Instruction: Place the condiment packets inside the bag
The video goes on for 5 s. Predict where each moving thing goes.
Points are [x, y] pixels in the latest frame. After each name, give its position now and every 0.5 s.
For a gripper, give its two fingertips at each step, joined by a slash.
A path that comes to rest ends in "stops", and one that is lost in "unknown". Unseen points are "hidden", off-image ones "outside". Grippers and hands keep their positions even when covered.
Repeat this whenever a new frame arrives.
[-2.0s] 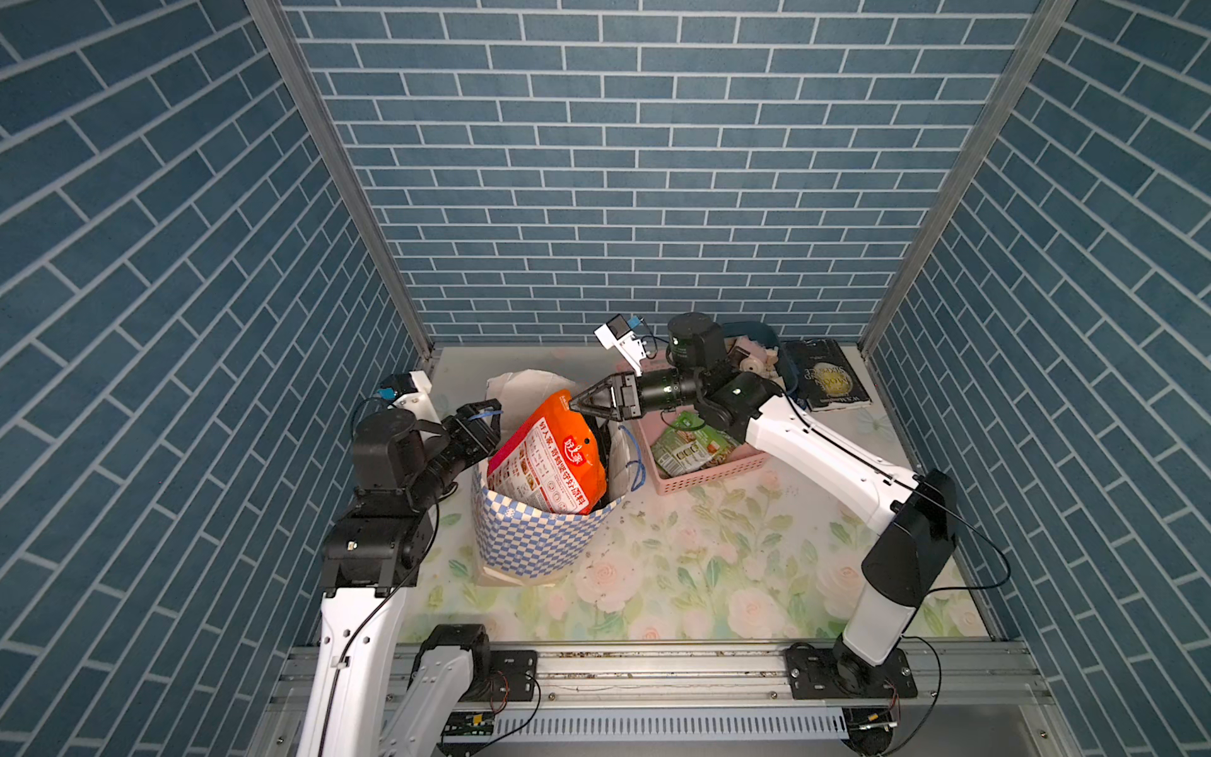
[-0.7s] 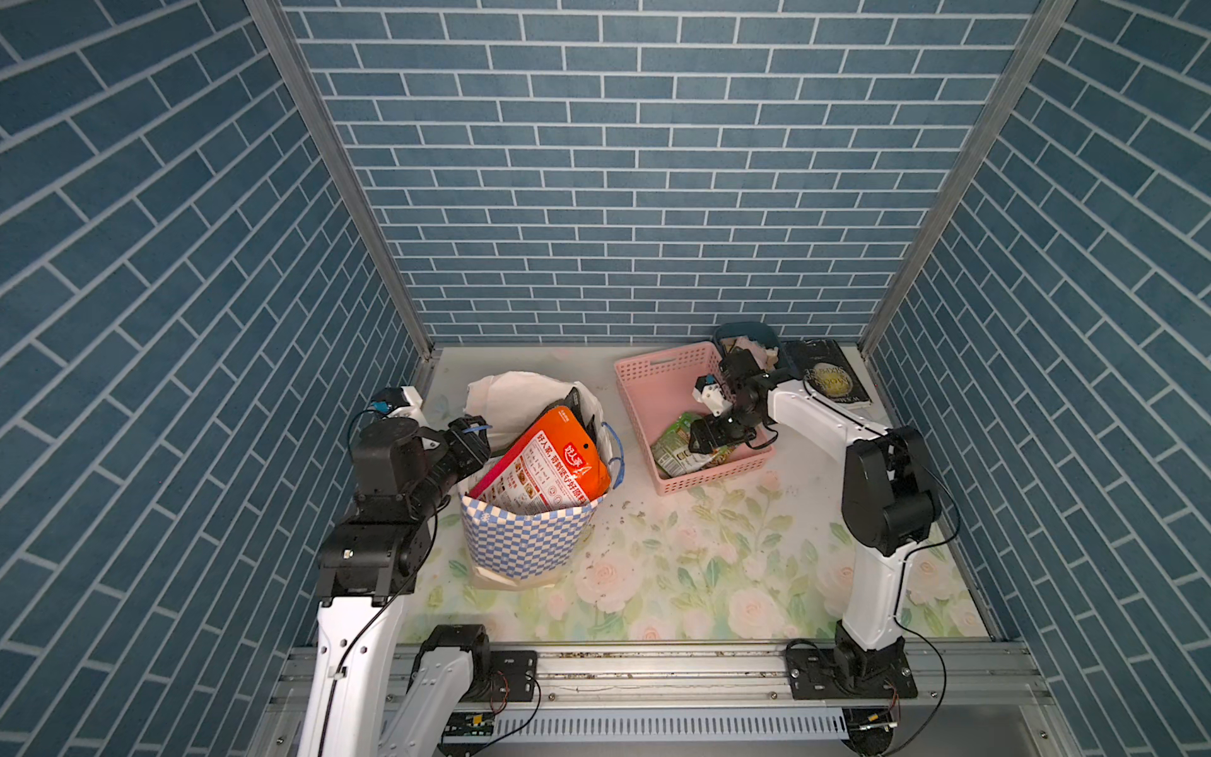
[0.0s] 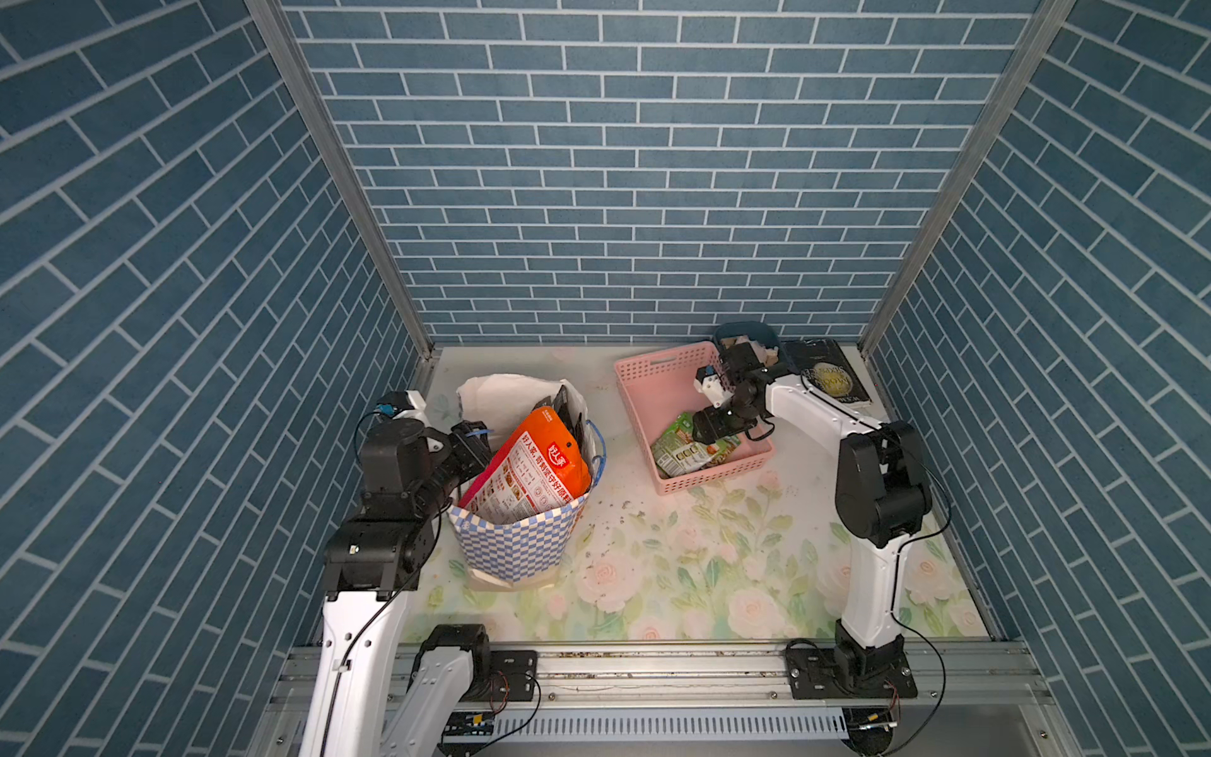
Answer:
light green packet: [693, 443] [680, 397] [668, 352] [612, 401] [556, 450] [500, 500] stops
robot's left gripper: [458, 441]/[484, 425] [460, 441]/[486, 425] [459, 438]/[484, 422] [459, 438]/[484, 422] [457, 438]/[483, 422] [457, 438]/[484, 421] [449, 451]/[493, 423] [459, 459]/[504, 432] [453, 475]/[500, 446] [459, 503]/[507, 471] [461, 511]/[511, 480]
robot's right gripper: [695, 438]/[722, 428] [702, 443]/[703, 442] [667, 361]/[668, 360] [571, 387]/[572, 386] [527, 452]/[535, 449] [598, 402]/[624, 394] [704, 439]/[739, 428] [703, 447]/[731, 436] [711, 434]/[712, 433] [684, 422]/[714, 411] [669, 455]/[700, 439]

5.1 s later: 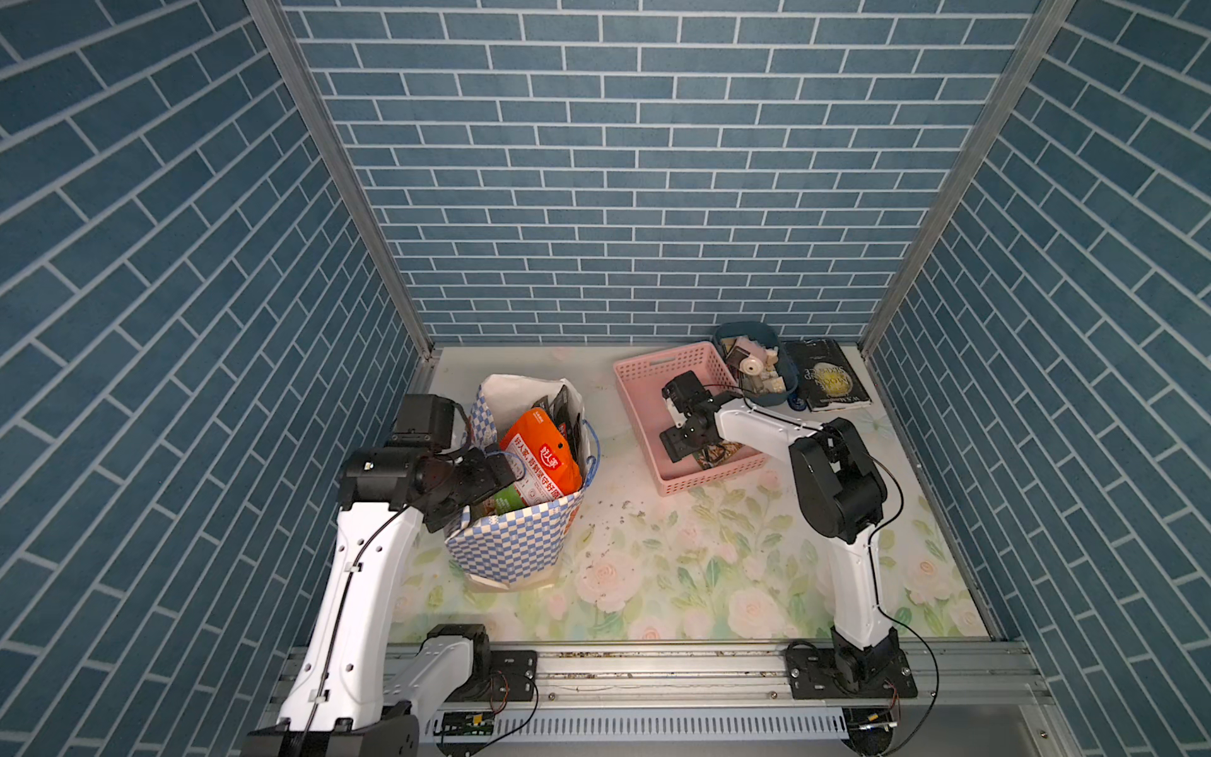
green and orange packet: [711, 445] [702, 394] [664, 344] [551, 407] [534, 473] [517, 487] [500, 502] [488, 507] [477, 506] stops
robot's left gripper: [461, 506]/[511, 474] [464, 489]/[510, 453] [464, 489]/[510, 454] [454, 489]/[499, 450] [450, 486]/[494, 446] [453, 492]/[499, 455] [456, 493]/[503, 457] [454, 486]/[504, 458] [377, 432]/[433, 401] [321, 390]/[377, 348] [351, 488]/[391, 450]
robot's right gripper: [669, 451]/[698, 437] [690, 427]/[692, 426] [651, 356]/[654, 354] [555, 411]/[554, 410] [535, 459]/[536, 458] [540, 427]/[556, 407] [531, 443]/[551, 412] [531, 403]/[559, 363] [603, 383]/[644, 358] [770, 366]/[819, 366] [809, 430]/[857, 436]

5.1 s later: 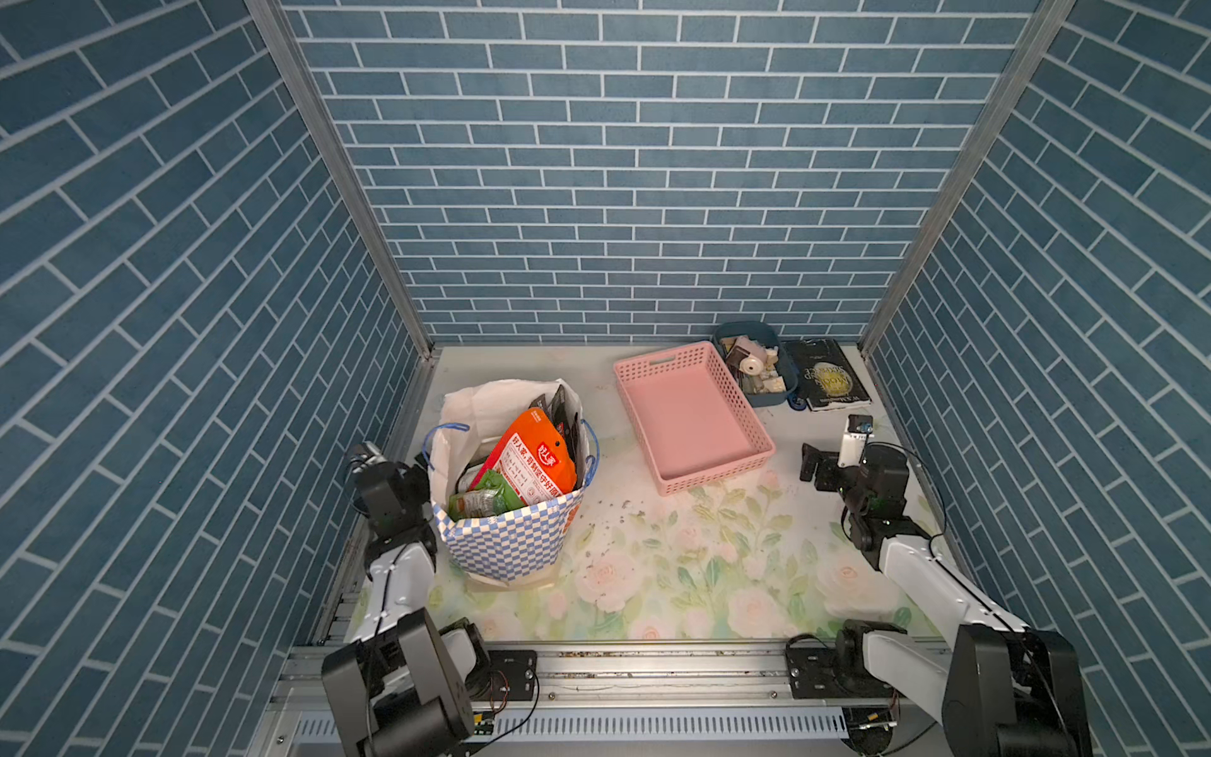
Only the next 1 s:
blue checkered bag: [511, 483] [532, 480] [552, 477]
large orange packet: [528, 464] [549, 463] [571, 462]
light green packet: [494, 500] [522, 504] [551, 508]
green and orange packet: [477, 505] [510, 509] [544, 512]
robot's left gripper: [380, 485]/[423, 454] [438, 447]/[486, 434] [446, 439]/[495, 428]

